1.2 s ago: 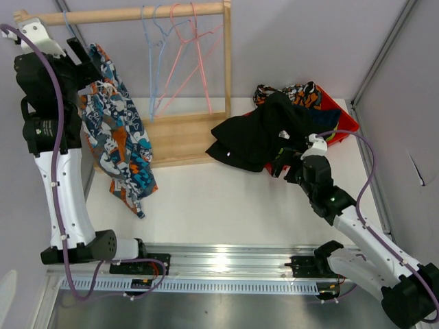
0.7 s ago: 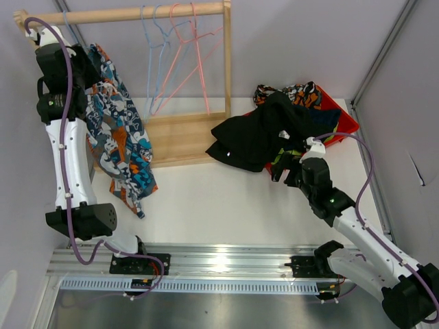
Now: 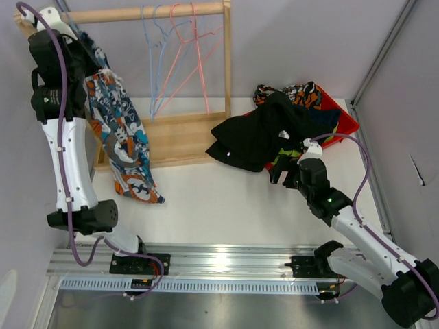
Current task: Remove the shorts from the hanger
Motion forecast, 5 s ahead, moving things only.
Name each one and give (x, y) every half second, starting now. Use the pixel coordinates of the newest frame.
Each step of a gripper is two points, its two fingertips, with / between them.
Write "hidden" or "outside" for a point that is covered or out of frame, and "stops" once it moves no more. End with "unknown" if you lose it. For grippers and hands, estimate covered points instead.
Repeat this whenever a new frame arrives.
blue and orange patterned shorts: (119, 129) (134, 138) (143, 145) (143, 143) (144, 141) (157, 149) (160, 149) (191, 140) (251, 108) (266, 125) (262, 129)
light blue wire hanger: (84, 52) (104, 77) (123, 93) (123, 89) (123, 88) (126, 100) (127, 111) (121, 123) (116, 115) (115, 115) (122, 140)
light blue wire hanger: (152, 65) (151, 65) (151, 65) (152, 65) (152, 65) (153, 65) (153, 64) (148, 63) (117, 53) (142, 61) (152, 62)
light blue wire hanger: (168, 58) (167, 58) (167, 58) (168, 58) (168, 58) (169, 58) (168, 58) (166, 57) (153, 53) (158, 42) (168, 52)
pink wire hanger: (185, 58) (185, 58) (185, 58) (185, 58) (185, 58) (185, 58) (185, 58) (188, 57) (197, 54) (192, 54) (198, 52)
pink wire hanger: (200, 58) (200, 58) (200, 58) (200, 58) (200, 58) (200, 58) (200, 58) (204, 56) (222, 44) (200, 52) (206, 50)
robot's left gripper: (90, 55)/(90, 55) (108, 77)/(108, 77) (127, 90)/(127, 90) (128, 89)/(128, 89) (126, 90)/(126, 90) (126, 89)/(126, 89) (129, 103)/(129, 103) (122, 112)/(122, 112) (116, 104)/(116, 104) (116, 103)/(116, 103) (122, 119)/(122, 119)
robot's right gripper: (270, 170)/(293, 172) (238, 179)/(259, 173) (133, 191)/(158, 169) (113, 195)/(137, 176) (133, 190)/(133, 190) (168, 236)/(168, 236) (175, 159)/(175, 159) (200, 122)/(200, 122) (309, 49)/(309, 49) (322, 93)/(322, 93) (302, 111)/(321, 122)

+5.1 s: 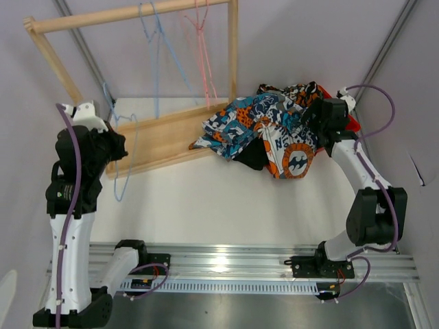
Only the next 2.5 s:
light blue wire hanger: (123, 147) (106, 120) (108, 70) (115, 65) (116, 69) (118, 66)
pink wire hanger: (200, 51) (209, 50) (207, 49) (203, 50) stops
pink wire hanger: (207, 49) (219, 49) (217, 48) (213, 49) (209, 51) (208, 52)
robot's left gripper: (123, 136)/(123, 136) (106, 110)/(106, 110) (106, 47)/(106, 47) (119, 65)/(119, 65) (103, 76)/(128, 69) (98, 112)/(128, 106)
robot's right gripper: (304, 117)/(324, 129) (308, 119)/(328, 132) (301, 139)/(320, 151) (299, 140)/(318, 152) (302, 143)/(322, 155) (318, 138)/(342, 146)

